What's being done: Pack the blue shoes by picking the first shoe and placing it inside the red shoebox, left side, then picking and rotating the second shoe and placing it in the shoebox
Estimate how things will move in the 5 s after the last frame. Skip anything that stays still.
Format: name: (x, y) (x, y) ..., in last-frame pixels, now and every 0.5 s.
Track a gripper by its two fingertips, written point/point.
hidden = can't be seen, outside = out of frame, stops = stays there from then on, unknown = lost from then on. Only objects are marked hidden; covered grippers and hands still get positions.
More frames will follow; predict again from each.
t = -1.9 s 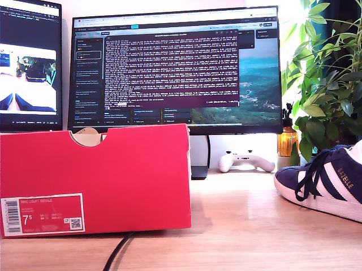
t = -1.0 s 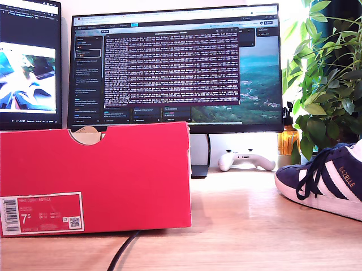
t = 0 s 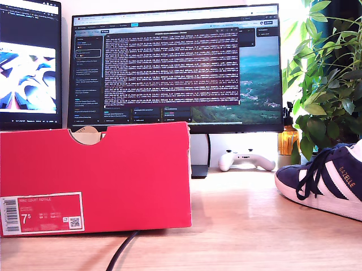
blue sneaker with white stripes: (333, 183) (333, 183) (333, 183) (333, 183) (277, 127) (220, 85) (153, 95) (140, 131) (141, 154) (165, 158) (145, 151)
red shoebox: (95, 178) (93, 177) (91, 176) (89, 174) (89, 174) (87, 175) (76, 176) (78, 177) (89, 177) (118, 174) (128, 173)
right gripper: outside outside outside (360, 163)/(355, 148) (277, 107)/(284, 101) (199, 63)/(215, 65) (137, 63)/(150, 70) (118, 107)/(131, 113) (119, 135)/(131, 140) (154, 141)/(165, 144) (127, 135)/(140, 137)

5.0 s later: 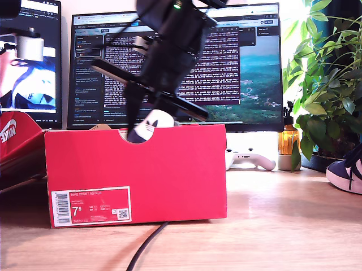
blue sneaker with white stripes: (145, 151) (139, 146) (133, 148) (125, 154) (116, 164) (110, 171) stops
red shoebox: (128, 173) (128, 173) (128, 173) (126, 173) (121, 174) (118, 174) stops
right gripper: (127, 135)/(140, 137) (116, 127)/(130, 132) (109, 130)/(124, 134) (102, 122)/(118, 128) (91, 96)/(112, 105) (127, 87)/(150, 95) (230, 105)/(257, 102) outside outside outside outside

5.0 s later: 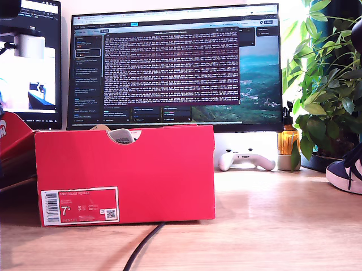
blue sneaker with white stripes: (110, 171) (110, 171) (110, 171) (110, 171) (110, 171) (110, 171) (110, 171) (110, 171) (111, 171) (117, 173) (117, 173)
blue sneaker with white stripes: (351, 172) (351, 172) (346, 172) (306, 112) (258, 35) (186, 14) (171, 66) (175, 107) (184, 132) (191, 146) (190, 158)
red shoebox: (118, 174) (118, 174) (118, 174) (118, 174) (118, 174) (118, 174) (118, 174) (118, 174) (120, 175) (127, 177) (127, 177)
right gripper: outside outside outside outside outside outside (182, 50)/(190, 51) (180, 80)/(188, 82) (181, 106)/(190, 109) (184, 119)/(192, 121) (190, 129)/(196, 131)

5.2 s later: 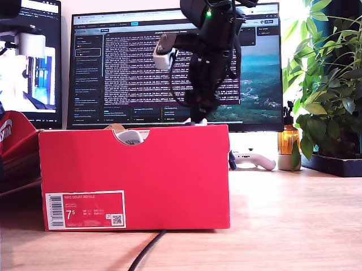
blue sneaker with white stripes: (189, 163) (189, 163) (188, 171) stops
left gripper: outside outside outside outside outside (43, 42)/(46, 38) (22, 57)/(24, 54) outside outside outside outside
right gripper: (192, 133)/(198, 134) (193, 130)/(201, 132) (212, 124)/(215, 123) (236, 96)/(239, 95) (260, 69)/(264, 68) (331, 70)/(335, 69) outside outside outside outside outside

